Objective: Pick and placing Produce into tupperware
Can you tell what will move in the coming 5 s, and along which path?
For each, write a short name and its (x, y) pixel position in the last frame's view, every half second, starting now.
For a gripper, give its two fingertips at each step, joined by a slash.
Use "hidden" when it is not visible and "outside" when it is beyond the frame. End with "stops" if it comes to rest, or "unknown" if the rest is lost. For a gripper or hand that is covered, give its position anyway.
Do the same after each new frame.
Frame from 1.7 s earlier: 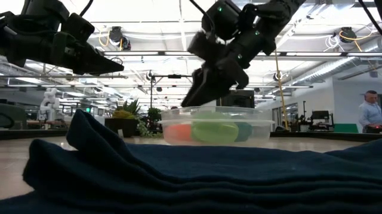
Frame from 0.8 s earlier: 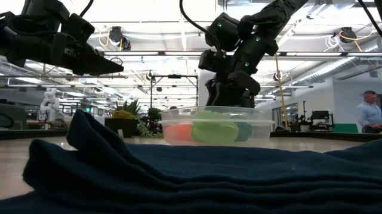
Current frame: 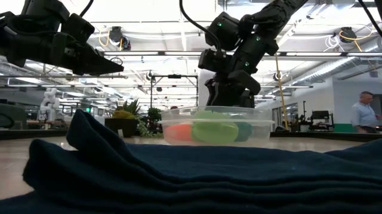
clear plastic container: (217, 127) (211, 126) (203, 127) (192, 122) (192, 127) stops
light green toy produce: (214, 129) (207, 129) (193, 129) (180, 125) (180, 129) stops
dark green toy vegetable: (238, 131) (236, 131) (230, 131) (220, 125) (221, 130) stops
orange toy carrot: (182, 133) (178, 132) (171, 132) hidden hidden hidden hidden hidden hidden hidden hidden
robot's right gripper: (211, 114)/(209, 113) (211, 116)/(210, 116) (210, 117)/(210, 117) (212, 118)/(212, 118) (211, 117)/(211, 117) (210, 116)/(211, 117) (203, 112)/(205, 112) (204, 89)/(206, 89) (212, 109)/(212, 109) (214, 113)/(214, 113) (215, 114)/(215, 114)

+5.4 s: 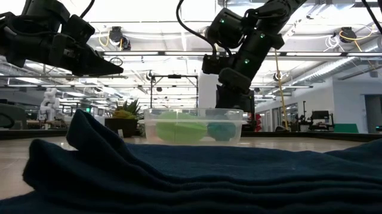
robot's left gripper: (123, 71)/(123, 70) (123, 71)/(123, 70) (124, 67)/(123, 67) (120, 38)/(120, 38) (107, 32)/(107, 32) (101, 27)/(100, 27) (88, 30)/(88, 30) (84, 28)/(84, 28) (89, 32)/(89, 32) (86, 48)/(86, 48) (84, 59)/(84, 59)
robot's right gripper: (217, 115)/(217, 115) (221, 117)/(221, 117) (215, 101)/(215, 101) (227, 52)/(227, 52) (265, 29)/(265, 29) (275, 34)/(275, 34) (289, 31)/(289, 31) (297, 33)/(297, 33) (304, 26)/(304, 26) (305, 32)/(305, 32) (306, 37)/(306, 37)

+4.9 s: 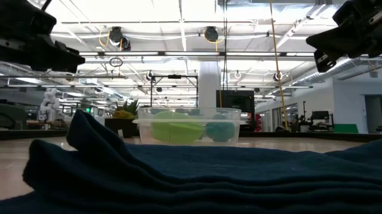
robot's left gripper: (83, 60)/(83, 60) (83, 59)/(83, 59) (84, 60)/(84, 60) (88, 62)/(86, 62) stops
robot's right gripper: (308, 34)/(308, 34) (311, 38)/(311, 38) (310, 41)/(310, 41) (310, 43)/(310, 43) (310, 36)/(310, 36) stops

